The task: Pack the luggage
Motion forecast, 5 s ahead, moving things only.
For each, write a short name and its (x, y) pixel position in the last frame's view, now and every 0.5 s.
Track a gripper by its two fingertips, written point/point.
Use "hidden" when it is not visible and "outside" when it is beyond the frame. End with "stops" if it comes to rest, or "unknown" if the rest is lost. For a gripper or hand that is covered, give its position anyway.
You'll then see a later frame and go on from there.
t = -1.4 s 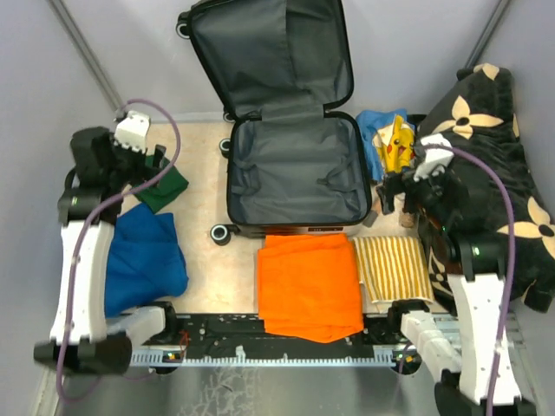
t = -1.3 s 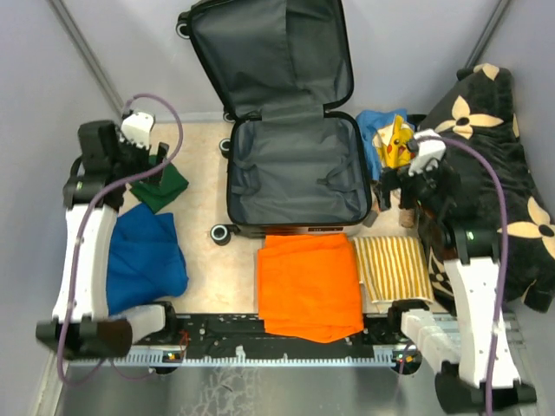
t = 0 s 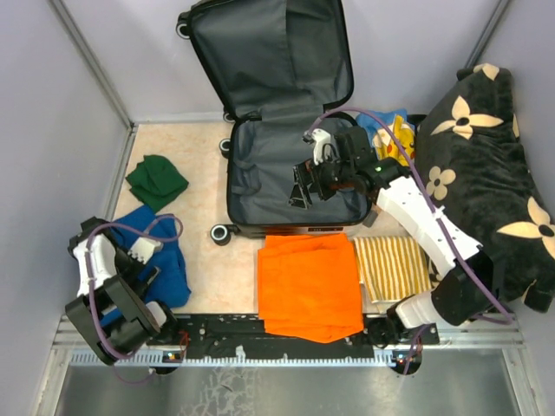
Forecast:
folded blue garment: (143, 264) (146, 254) (150, 243) (153, 234) (149, 238) (145, 242) stops
dark green cloth: (157, 182) (158, 177) (160, 172) (161, 167) stops
robot's left gripper: (120, 288)/(142, 302) (140, 255)/(162, 263) (134, 220)/(158, 224) (157, 205)/(177, 209) (156, 228)/(164, 239) (143, 168)/(158, 188) (127, 195)/(137, 215) (130, 194)/(135, 217) (132, 172)/(143, 189) (128, 202)/(146, 212) (159, 205)/(184, 211)
robot's right gripper: (287, 204)/(308, 191) (262, 194)/(282, 184) (192, 206)/(215, 193) (179, 214)/(202, 201) (198, 221)/(220, 205) (219, 191)/(241, 175) (238, 193)/(257, 176) (248, 186)/(266, 173) (250, 186)/(267, 175) (251, 192)/(268, 182) (251, 192)/(268, 182)

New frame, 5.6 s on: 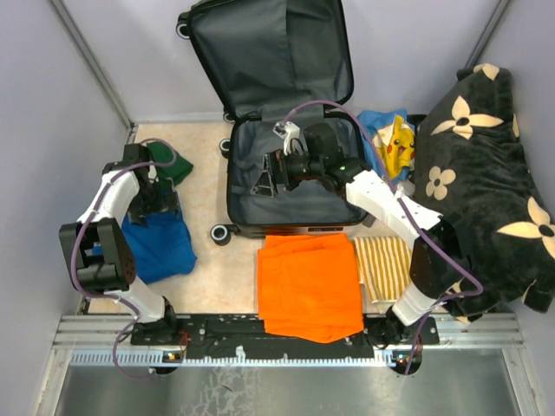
folded blue garment: (144, 244) (144, 244) (145, 245) (156, 228) (163, 203) (191, 166) (218, 154) (240, 164) (263, 174) (278, 181) (282, 184)
dark green cloth: (161, 167) (161, 167) (161, 167) (166, 165) (169, 162) stops
robot's left gripper: (148, 225)/(176, 216) (159, 229)/(185, 221) (170, 224)/(170, 224) (173, 204)/(173, 204) (169, 181)/(169, 181) (185, 152)/(185, 152) (230, 132)/(230, 132) (280, 151)/(280, 151) (294, 165)/(294, 165) (306, 169)/(307, 168) (272, 144)/(290, 143)
robot's right gripper: (251, 191)/(269, 181) (252, 191)/(270, 181) (253, 190)/(271, 180) (255, 192)/(274, 182) (257, 191)/(276, 180) (275, 175)/(295, 166) (295, 165)/(316, 160) (314, 165)/(335, 164) (321, 169)/(343, 168) (323, 172)/(345, 170) (323, 173)/(344, 172)

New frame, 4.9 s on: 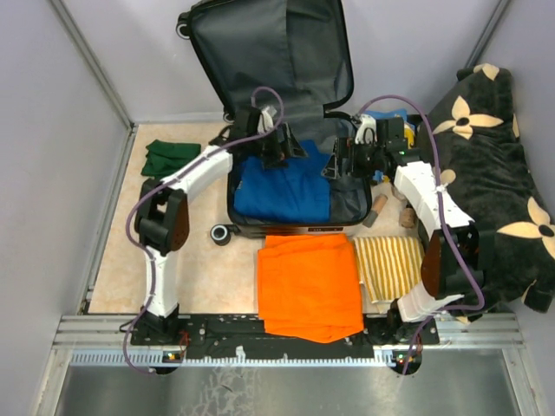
robot's left gripper: (287, 163)/(306, 155) (246, 160)/(258, 167) (239, 193)/(247, 198) (246, 212)/(246, 212) (230, 205)/(241, 210) (251, 198)/(256, 225) (294, 264)/(286, 288) (288, 275)/(280, 299) (283, 256)/(276, 285) (274, 242)/(271, 270) (265, 213)/(267, 240)
robot's right gripper: (323, 173)/(345, 172) (312, 183)/(330, 179) (312, 201)/(327, 197) (320, 198)/(321, 198) (314, 204)/(318, 203) (317, 190)/(337, 178) (331, 203)/(351, 189) (390, 248)/(405, 227) (395, 255)/(396, 229) (391, 255)/(390, 244) (395, 251)/(395, 250)

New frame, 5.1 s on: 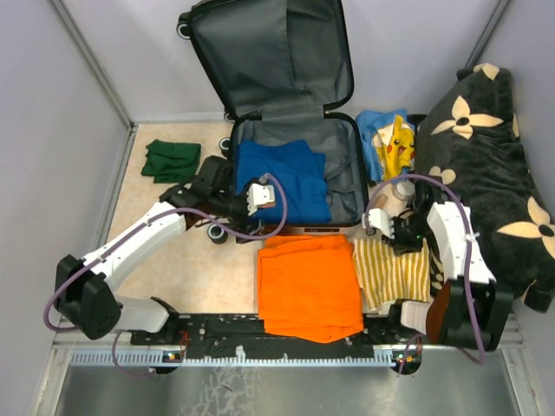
dark green cloth: (172, 161) (172, 161) (172, 161) (172, 161) (172, 161) (172, 161) (172, 161) (172, 161) (172, 165) (175, 175) (177, 166)
yellow striped towel: (392, 271) (374, 253) (346, 212) (322, 175) (321, 166) (321, 157) (321, 152) stops
robot's left gripper: (263, 209)/(266, 236) (254, 189)/(262, 216) (244, 173)/(256, 199) (221, 159)/(239, 178) (204, 155)/(225, 170) (181, 145)/(204, 154) (172, 142)/(189, 156) (171, 151)/(180, 170) (174, 167)/(180, 187) (179, 179)/(179, 180) (179, 166)/(179, 166)
robot's right gripper: (396, 252)/(396, 252) (379, 235)/(379, 235) (340, 181)/(340, 180) (326, 149)/(326, 149) (328, 139)/(328, 139) (322, 142)/(328, 121) (326, 125)/(337, 97) (331, 126)/(347, 99) (335, 140)/(353, 113) (337, 142)/(358, 116) (337, 141)/(358, 116)

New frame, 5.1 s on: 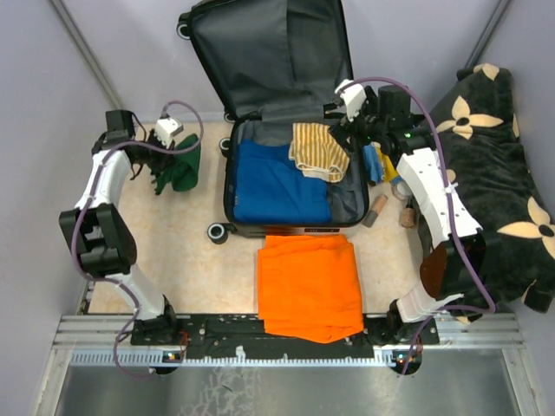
dark green cloth: (178, 164) (217, 122) (265, 124) (276, 146) stops
robot's left gripper: (178, 161)/(178, 161) (210, 121)/(210, 121) (262, 118)/(262, 118) (276, 149)/(276, 149) (275, 140)/(282, 159) (288, 125)/(294, 134) (277, 135)/(290, 153) (259, 122)/(278, 142) (245, 190)/(261, 208) (241, 252)/(256, 259) (244, 260)/(260, 264)
robot's right gripper: (336, 141)/(358, 116) (337, 138)/(360, 114) (351, 137)/(375, 116) (355, 139)/(381, 118) (355, 140)/(381, 119) (354, 143)/(381, 129) (349, 160)/(374, 151) (348, 165)/(374, 159) (344, 213)/(367, 213) (344, 246)/(366, 254) (344, 251)/(366, 264)

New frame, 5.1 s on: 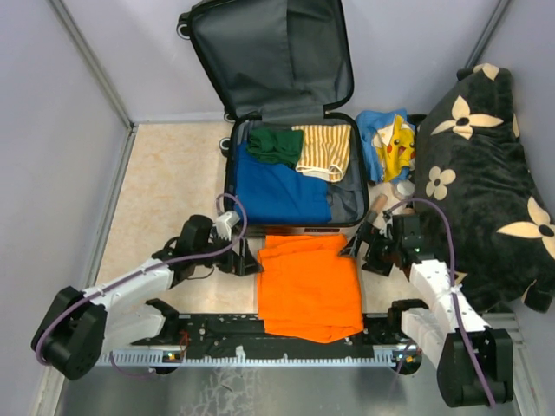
folded orange garment: (310, 287) (310, 287) (310, 287) (309, 289) (307, 281) (298, 240) (284, 181) (281, 166) stops
robot's left gripper: (246, 263)/(263, 268) (257, 266)/(273, 273) (272, 272)/(276, 275) (276, 278)/(276, 278) (275, 267)/(275, 268) (264, 228)/(264, 229) (250, 157)/(251, 157) (249, 152)/(249, 152) (246, 148)/(251, 150) (229, 121)/(245, 135) (246, 131)/(258, 145)
robot's right gripper: (340, 254)/(362, 266) (334, 254)/(354, 264) (336, 261)/(344, 264) (332, 263)/(332, 263) (331, 252)/(332, 252) (327, 218)/(328, 218) (313, 155)/(314, 155) (307, 151)/(308, 151) (305, 152)/(313, 154) (311, 137)/(328, 135) (300, 139)/(308, 136)

